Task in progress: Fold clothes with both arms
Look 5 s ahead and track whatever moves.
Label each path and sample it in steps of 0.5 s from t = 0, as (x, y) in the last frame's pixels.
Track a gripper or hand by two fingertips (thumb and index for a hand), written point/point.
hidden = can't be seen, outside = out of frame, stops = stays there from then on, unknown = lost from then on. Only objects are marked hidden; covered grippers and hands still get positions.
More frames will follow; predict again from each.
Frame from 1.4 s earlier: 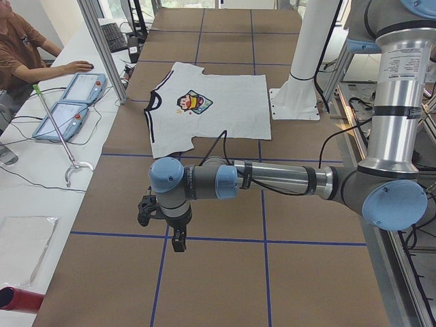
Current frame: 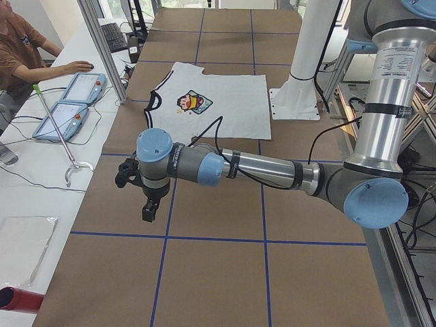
robot's left gripper: (152, 217)/(162, 194) (149, 205)/(161, 182) (145, 207)/(158, 185) (145, 211)/(158, 189) (144, 210)/(158, 189) (144, 210)/(158, 189) (144, 210)/(158, 189) (145, 211)/(158, 189) (145, 212)/(158, 190) stops
robot's right gripper: (210, 8)/(210, 3) (198, 27)/(196, 21) (184, 46)/(184, 40) (179, 59)/(179, 53) (178, 64)/(179, 57) (178, 65)/(179, 60) (178, 65)/(179, 63) (176, 64)/(176, 64) (175, 64)/(175, 63) (184, 82)/(184, 82) (179, 90)/(179, 89)

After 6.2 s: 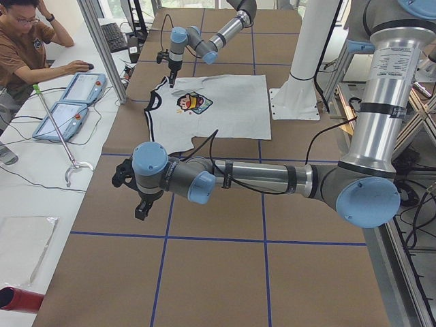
hand on the left: (37, 6)/(32, 1) (42, 6)/(40, 1) (36, 5)/(31, 1) (34, 8)/(29, 3) (32, 11)/(28, 5) stops
robot's left gripper: (145, 214)/(158, 192) (143, 212)/(154, 189) (144, 201)/(152, 180) (152, 174)/(156, 157) (159, 160)/(162, 146) (160, 161)/(162, 149) (154, 160)/(157, 150) (153, 161)/(156, 151) stops
robot's right gripper: (172, 88)/(173, 85) (169, 86)/(172, 78) (167, 70)/(172, 62) (177, 52)/(179, 43) (182, 44)/(183, 35) stops

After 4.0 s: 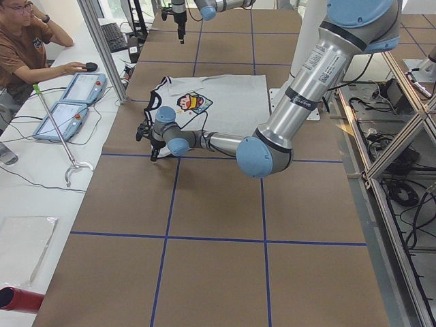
robot's left gripper: (154, 161)/(156, 152) (155, 161)/(157, 153) (155, 160)/(157, 154) (155, 154)/(156, 153) (155, 143)/(156, 142) (166, 121)/(166, 120) (170, 111)/(170, 111) (166, 110)/(166, 109) (166, 112)/(166, 107) (165, 115)/(166, 102) (176, 124)/(178, 110)
robot's right gripper: (183, 44)/(185, 35) (183, 44)/(184, 35) (183, 44)/(184, 35) (183, 44)/(185, 35) (183, 44)/(185, 35) (184, 43)/(185, 35) (185, 44)/(186, 36) (185, 45)/(187, 36) (185, 45)/(187, 36) (186, 45)/(187, 37) (199, 50)/(200, 43)

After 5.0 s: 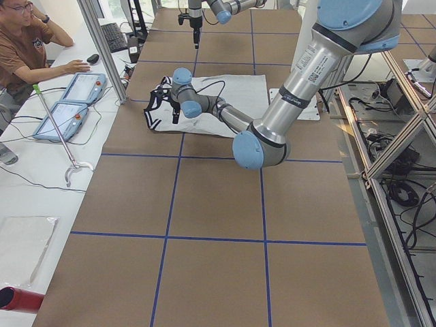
robot's left gripper: (175, 123)/(177, 109) (196, 135)/(198, 119) (226, 142)/(226, 125) (243, 136)/(240, 120) (244, 133)/(241, 116) stops
robot's right gripper: (198, 49)/(199, 43) (223, 62)/(223, 56) (250, 75)/(250, 68) (260, 79)/(260, 72) (261, 78)/(261, 71) (262, 79)/(262, 72) (263, 79)/(263, 73) stops

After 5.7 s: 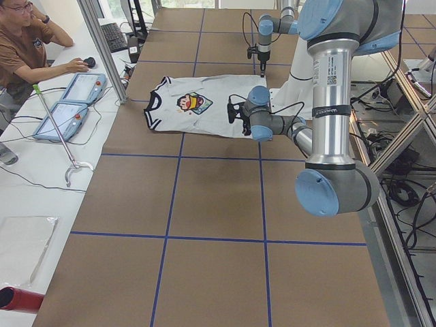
robot's left gripper: (243, 132)/(241, 116) (246, 132)/(244, 116) (268, 133)/(263, 118) (273, 135)/(268, 122) (269, 139)/(265, 127) (269, 141)/(266, 130) (269, 141)/(267, 132) (269, 139)/(267, 133) (268, 138)/(267, 133) (267, 135)/(267, 135) (268, 128)/(268, 128)

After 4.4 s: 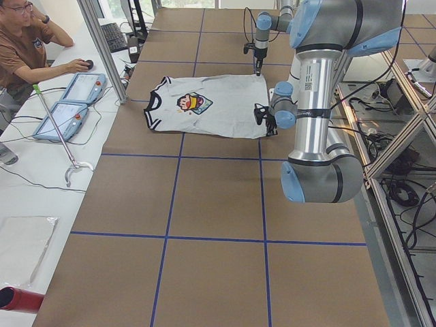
white printed T-shirt: (210, 106) (210, 104) (213, 102) (223, 100) (228, 100) (225, 101) (220, 103) (213, 104) (210, 104) stops
robot's left gripper: (267, 136)/(267, 135) (268, 130)/(268, 129) (270, 121)/(270, 120) (281, 114)/(281, 113) (294, 111)/(294, 111) (285, 104)/(285, 103) (257, 102)/(257, 102) (233, 110)/(233, 109) (217, 118)/(217, 117) (207, 124)/(207, 123) (203, 121)/(203, 120)
robot's right gripper: (258, 76)/(258, 76) (259, 74)/(259, 74) (264, 66)/(264, 66) (269, 58)/(269, 58) (276, 51)/(276, 51) (267, 51)/(267, 51) (246, 52)/(246, 52) (223, 56)/(223, 56) (213, 56)/(213, 56) (210, 56)/(210, 56) (207, 58)/(207, 58)

